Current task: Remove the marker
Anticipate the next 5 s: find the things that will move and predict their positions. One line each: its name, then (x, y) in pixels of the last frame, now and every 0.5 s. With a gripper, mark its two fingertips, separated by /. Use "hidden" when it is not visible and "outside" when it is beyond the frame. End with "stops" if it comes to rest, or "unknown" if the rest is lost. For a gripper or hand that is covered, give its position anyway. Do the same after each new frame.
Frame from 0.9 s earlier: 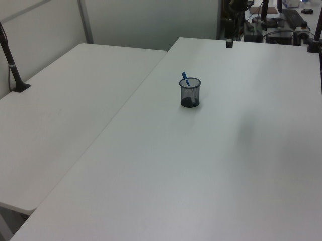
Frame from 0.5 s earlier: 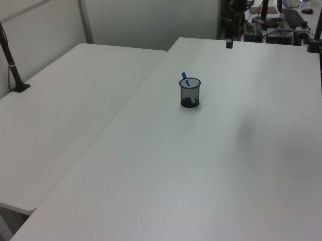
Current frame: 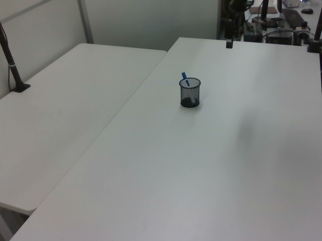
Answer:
blue and white marker: (189, 88) (189, 88) (189, 88) (189, 88) (189, 88) (189, 88) (189, 88) (188, 88) (188, 88) (186, 85) (183, 68)
gripper: (235, 38)/(229, 48) (225, 40)/(219, 50) (210, 47)/(201, 56) (201, 54)/(190, 63) (194, 64)/(183, 70) (189, 75)/(179, 79) (187, 75)/(178, 78) (185, 76)/(180, 77) (184, 76)/(181, 77) (183, 73)/(180, 74) (180, 55)/(178, 56)

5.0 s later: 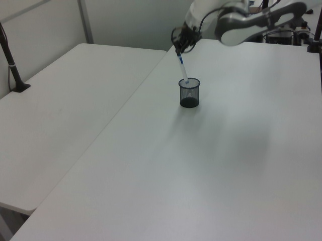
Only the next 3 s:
blue and white marker: (183, 66) (189, 68) (194, 100) (192, 121) (190, 129) (194, 125) (191, 128)
gripper: (180, 53)/(178, 53) (184, 48)/(182, 49) (185, 87)/(183, 88) (185, 106)/(181, 110) (193, 91)/(180, 103) (217, 66)/(210, 80) (238, 43)/(232, 54)

